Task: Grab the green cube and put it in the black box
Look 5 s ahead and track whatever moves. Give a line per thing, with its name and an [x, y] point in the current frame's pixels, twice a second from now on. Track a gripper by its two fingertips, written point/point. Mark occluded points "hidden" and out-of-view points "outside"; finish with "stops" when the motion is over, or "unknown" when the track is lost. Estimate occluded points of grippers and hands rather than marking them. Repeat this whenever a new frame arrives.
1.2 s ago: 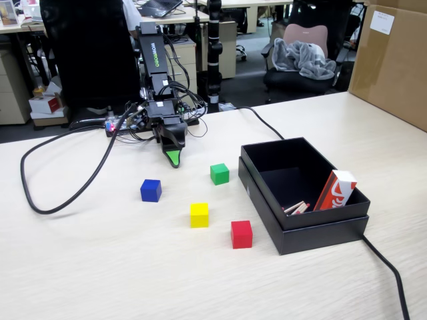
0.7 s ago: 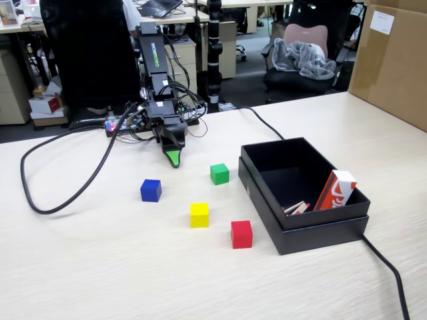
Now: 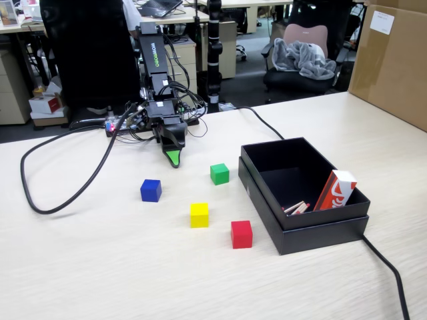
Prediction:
green cube: [220, 174] [220, 174] [220, 174] [220, 174] [220, 174] [220, 174] [224, 170] [247, 148] [270, 127] [281, 147] [283, 177]
black robot gripper: [176, 167]/[177, 166] [177, 167]/[178, 166] [181, 159]/[183, 155] [194, 156]/[201, 155] [208, 159]/[220, 168] [210, 169]/[223, 182] [217, 172]/[228, 183] [239, 154]/[254, 158] [261, 137]/[281, 134] [274, 156]/[293, 152] [276, 183]/[299, 177]

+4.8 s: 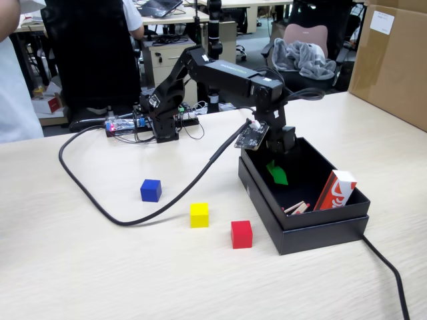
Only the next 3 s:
black robot gripper: [277, 183]/[294, 180] [274, 183]/[307, 173] [250, 99]/[276, 65] [195, 137]/[206, 118] [181, 151]/[188, 139] [178, 159]/[182, 153] [175, 167]/[176, 167]

